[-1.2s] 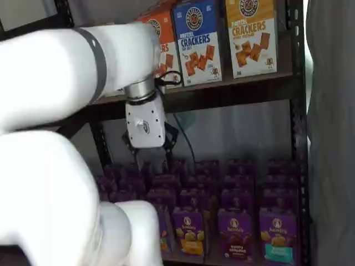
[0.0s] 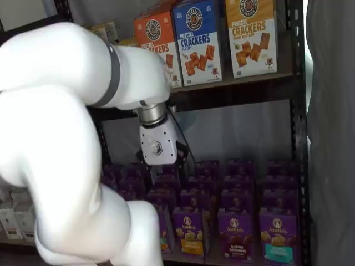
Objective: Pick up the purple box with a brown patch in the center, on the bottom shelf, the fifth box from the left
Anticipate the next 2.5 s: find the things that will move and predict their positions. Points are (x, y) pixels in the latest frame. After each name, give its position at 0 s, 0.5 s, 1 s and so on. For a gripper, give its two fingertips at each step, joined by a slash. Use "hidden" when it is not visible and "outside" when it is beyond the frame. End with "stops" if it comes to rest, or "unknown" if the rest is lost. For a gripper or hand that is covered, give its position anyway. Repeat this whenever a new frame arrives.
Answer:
gripper: (156, 179)/(182, 178) (165, 194)/(190, 194) (176, 210)/(200, 209) (186, 218)/(209, 218) (194, 218)/(217, 219) (198, 216)/(220, 216)

